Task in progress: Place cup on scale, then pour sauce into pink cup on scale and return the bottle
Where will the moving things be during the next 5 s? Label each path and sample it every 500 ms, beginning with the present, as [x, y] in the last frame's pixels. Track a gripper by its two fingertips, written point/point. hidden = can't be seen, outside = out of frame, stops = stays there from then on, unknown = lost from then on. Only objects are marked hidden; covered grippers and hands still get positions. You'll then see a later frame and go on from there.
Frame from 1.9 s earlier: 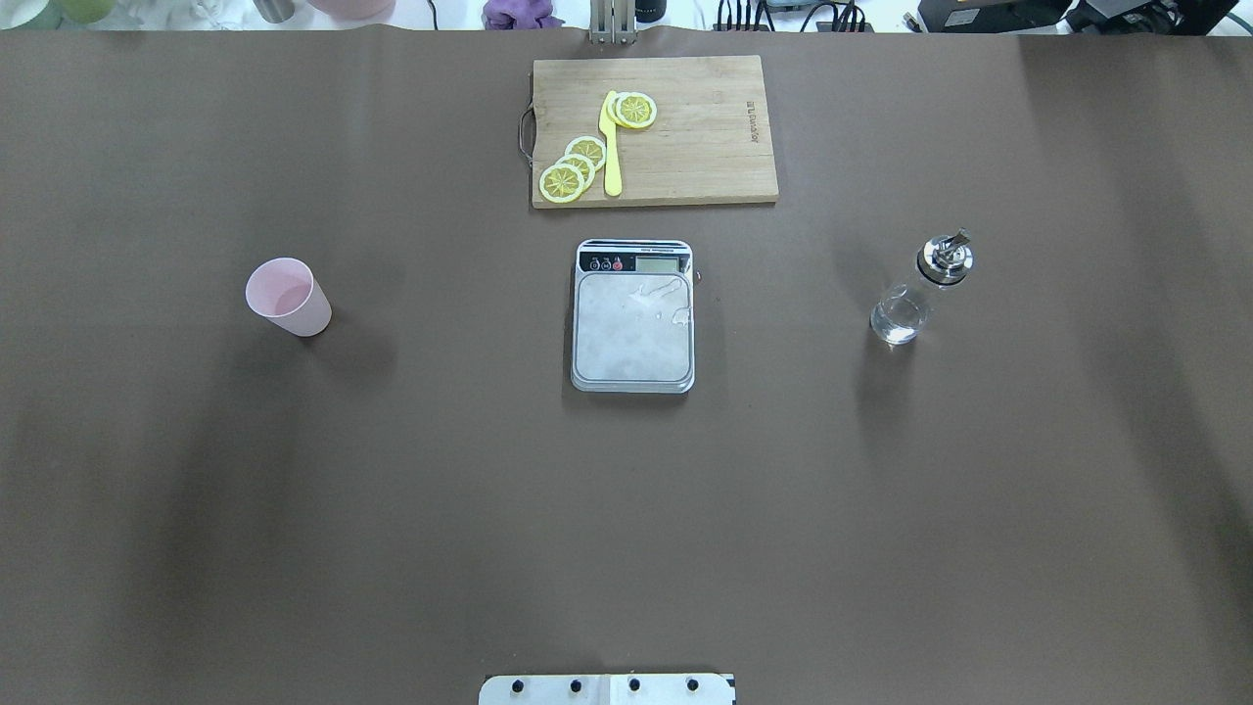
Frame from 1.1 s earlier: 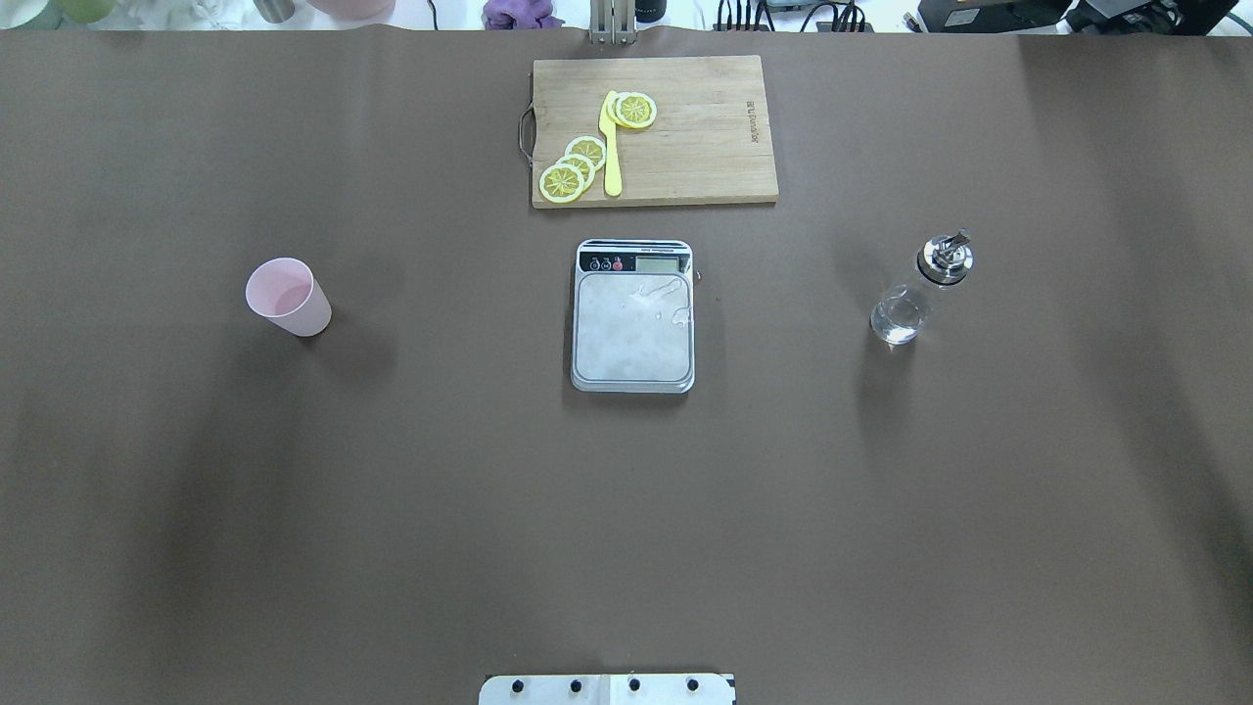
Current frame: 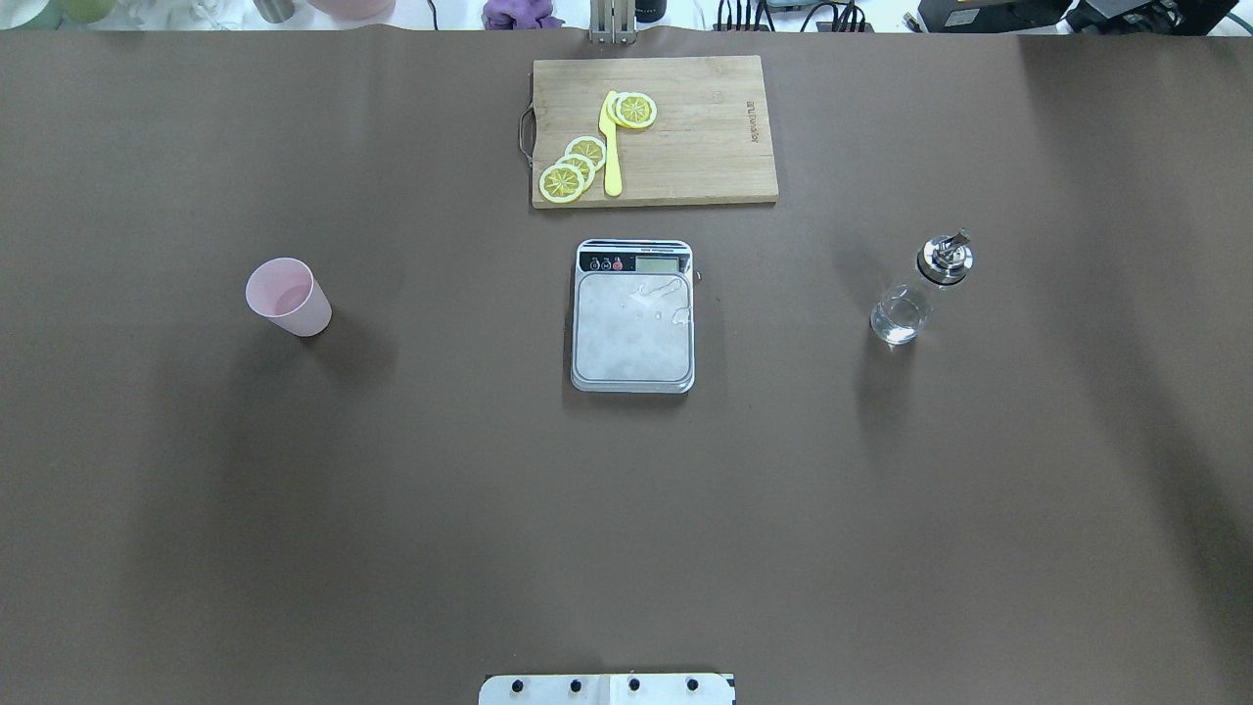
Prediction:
pink plastic cup: [288, 296] [288, 296] [288, 296] [288, 296] [288, 296] [294, 291] [319, 275] [344, 259] [404, 248] [497, 251] [582, 270]
robot's left gripper: outside outside/[29, 164] [117, 212]/[179, 226] [186, 255]/[247, 262] [221, 266]/[270, 270] [245, 276]/[282, 279] [279, 287]/[280, 287] [299, 272]/[300, 272] [371, 233]/[373, 233] [470, 240]/[472, 240] [567, 268]/[569, 268]

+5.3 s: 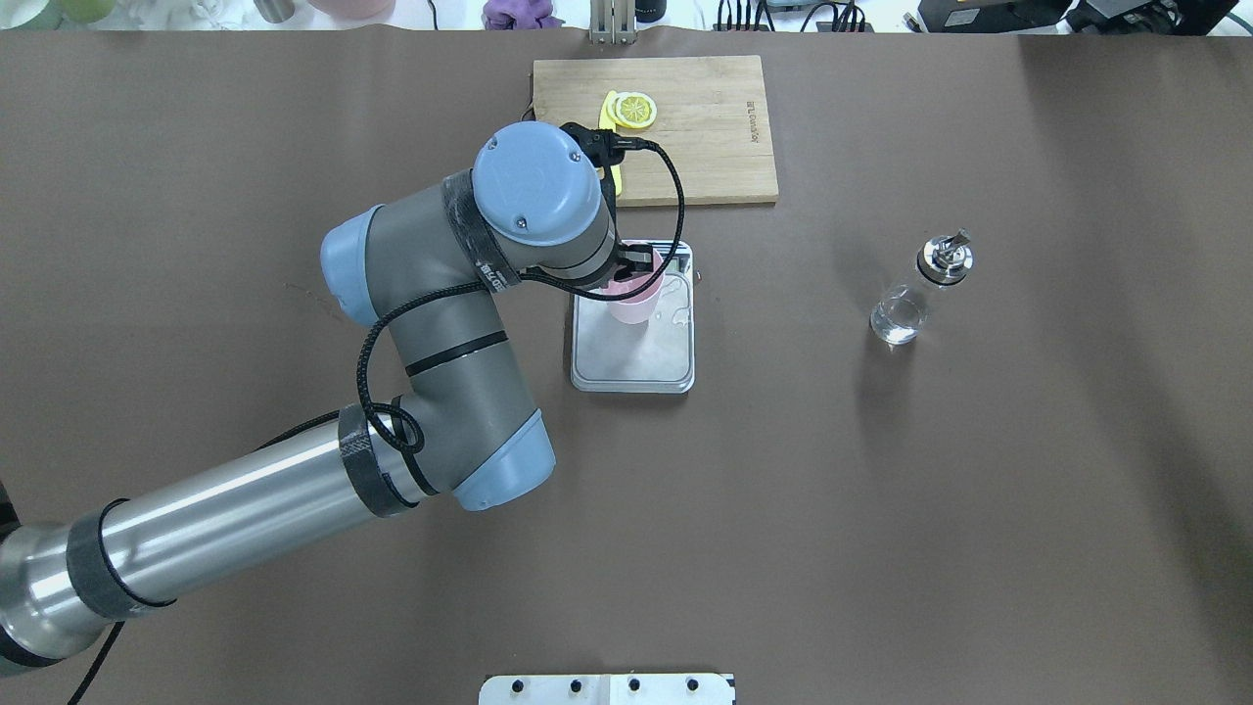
robot's left gripper: [601, 276]/[603, 276] [606, 280]/[608, 280] [602, 281]/[604, 281] [600, 282]/[602, 282] [599, 283]/[607, 282] [568, 277]/[641, 277] [454, 233]/[539, 241] [178, 143]/[264, 162] outside/[0, 151] outside outside
robot's right gripper: outside outside outside outside outside outside outside outside [1242, 230]/outside [1198, 245]/outside [1150, 297]/[1190, 245]

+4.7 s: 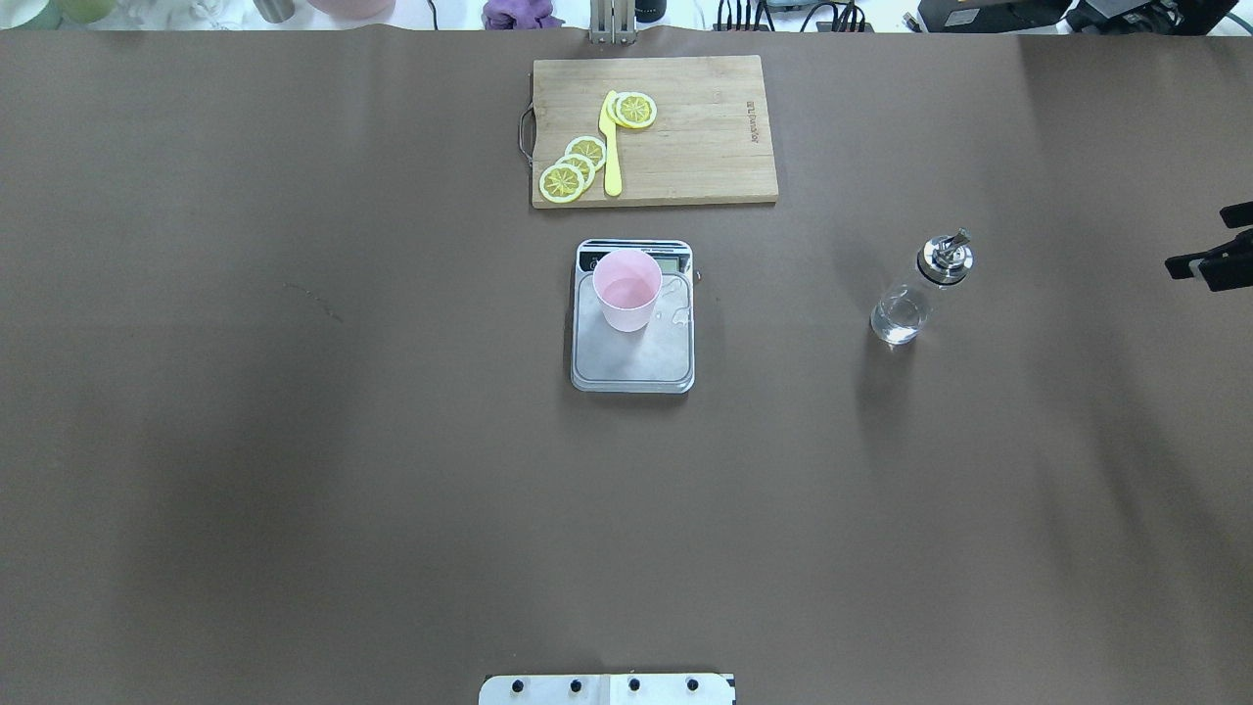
robot's right gripper: [1171, 267]/[1222, 220] [1134, 321]/[1165, 265] [1049, 345]/[1075, 288] [958, 337]/[990, 282] [928, 332]/[960, 280] [919, 338]/[952, 286] [909, 338]/[941, 286] [903, 336]/[936, 285] [896, 334]/[928, 283] [890, 334]/[922, 283] [887, 329]/[912, 288]

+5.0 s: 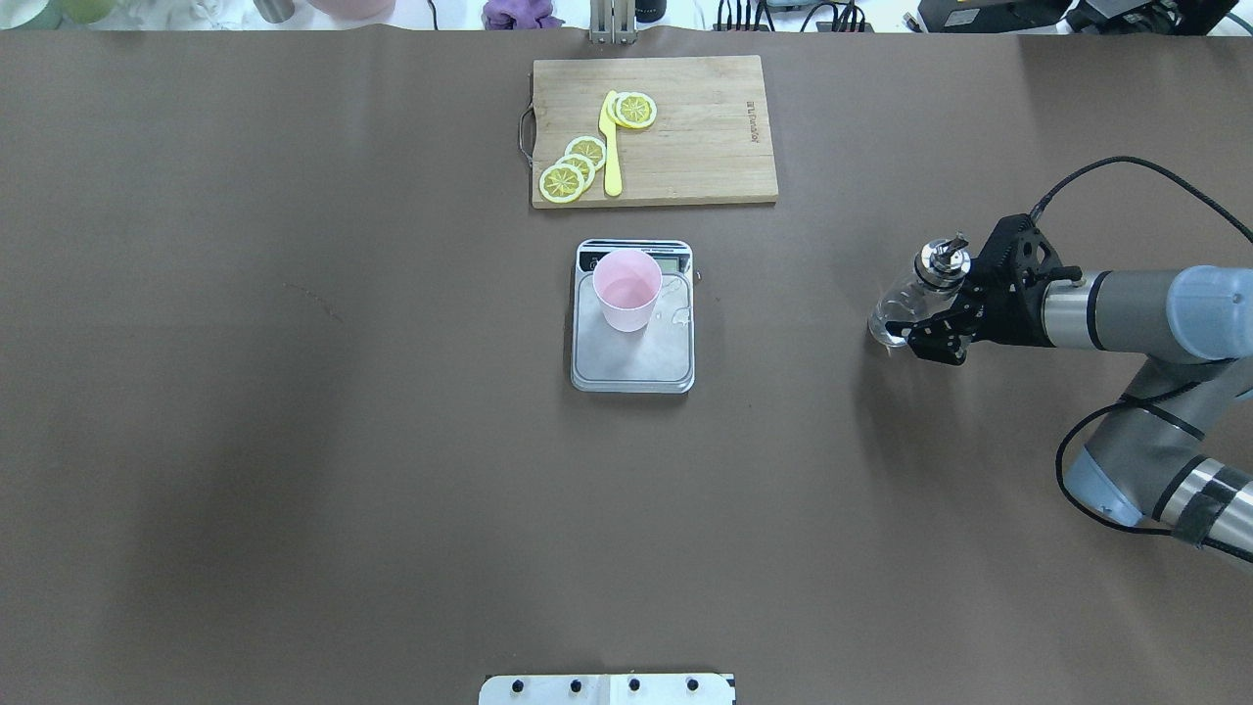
clear glass bottle with metal spout: [918, 294] [918, 292] [926, 284] [933, 271] [933, 250] [909, 246] [868, 263] [849, 270] [837, 273] hidden hidden
robot's right gripper: [887, 329]/[912, 289] [888, 324]/[910, 288] [895, 323]/[917, 287] [903, 308]/[924, 273] [908, 284]/[934, 250] [884, 283]/[914, 248] [851, 306]/[883, 268] [838, 310]/[870, 269] [848, 310]/[877, 263] [837, 314]/[862, 264] [821, 318]/[844, 265]

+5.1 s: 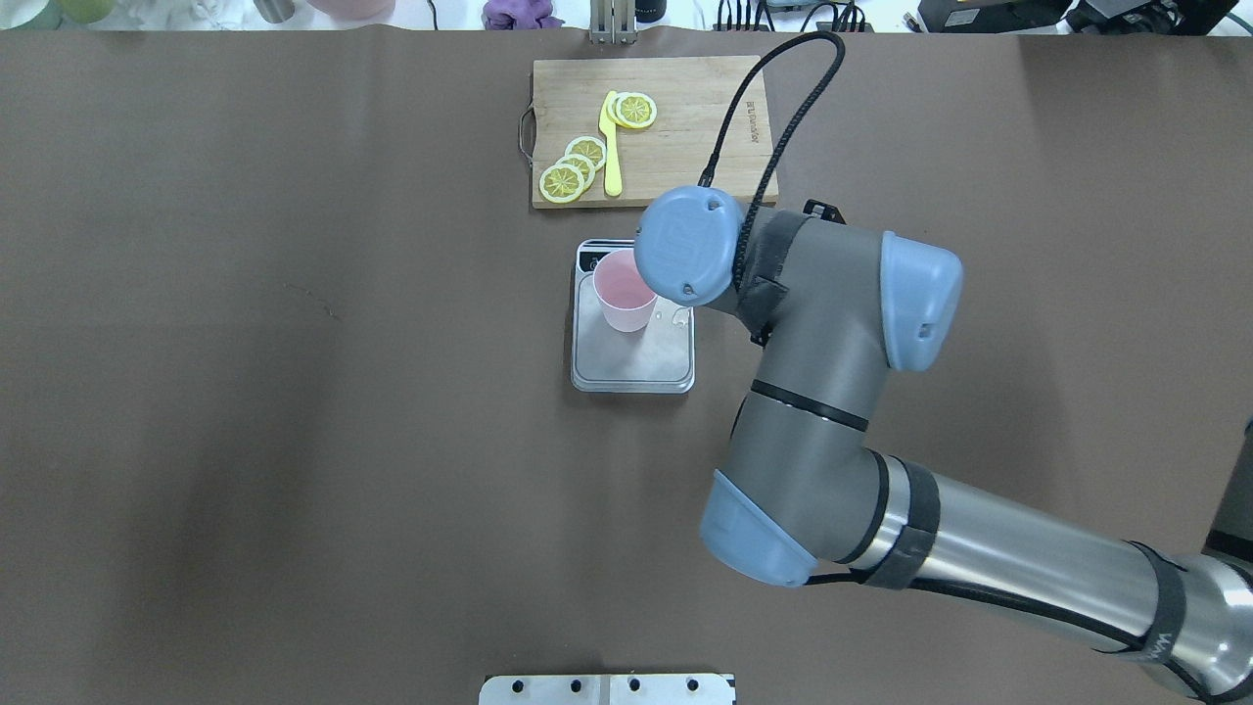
clear glass bottle with metal spout: hidden hidden [766, 273] [773, 279] [770, 280] [772, 280] [766, 277] [747, 272] [769, 259] [810, 245] [841, 231]
robot's right gripper: [811, 314]/[834, 261] [793, 305]/[812, 251] [796, 304]/[810, 248] [813, 312]/[820, 253] [808, 310]/[814, 252] [812, 311]/[817, 252] [806, 309]/[812, 250] [782, 302]/[789, 244] [797, 298]/[808, 243] [824, 288]/[844, 234] [849, 271]/[872, 219]

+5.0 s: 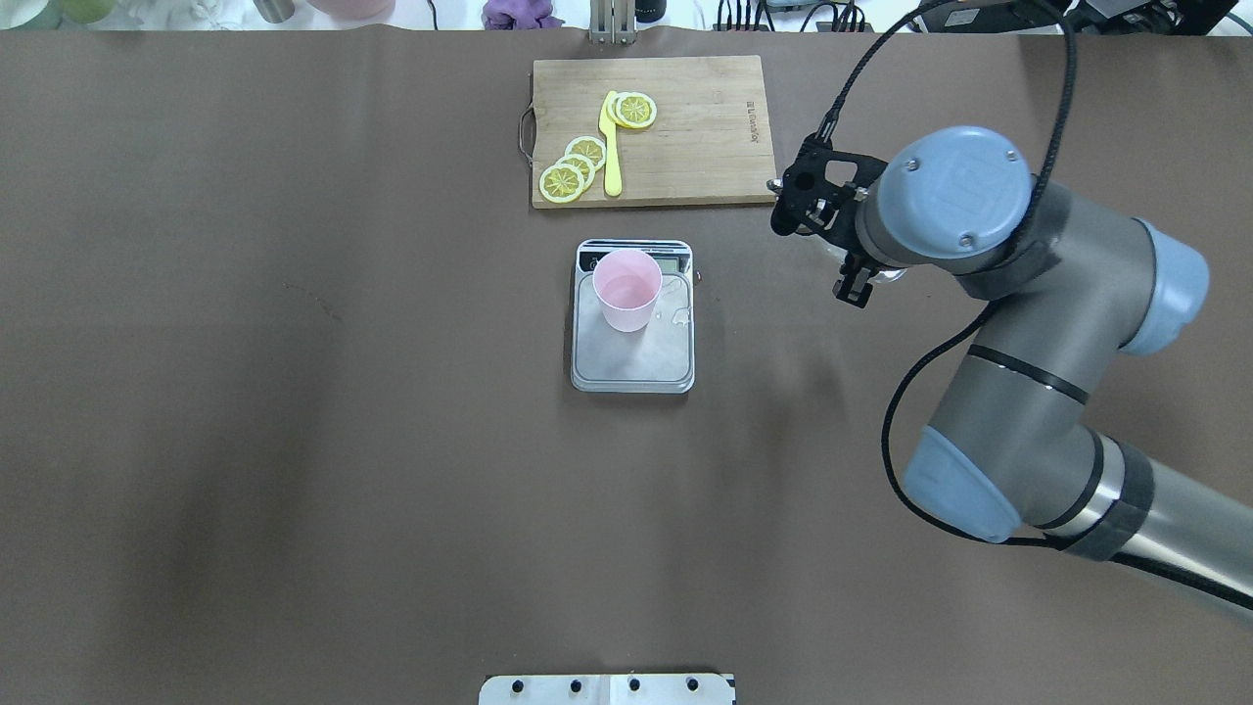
clear glass bottle with metal spout: [842, 231] [885, 228] [929, 232] [956, 253] [978, 273] [987, 284] stops
robot's right gripper: [850, 271]/[873, 218] [887, 269]/[911, 219] [913, 279]/[936, 232] [928, 293]/[950, 252] [946, 308]/[967, 270] [955, 315]/[975, 278] [959, 318]/[979, 281] [956, 318]/[975, 281] [953, 323]/[981, 270] [957, 322]/[985, 269] [995, 333]/[1024, 280]

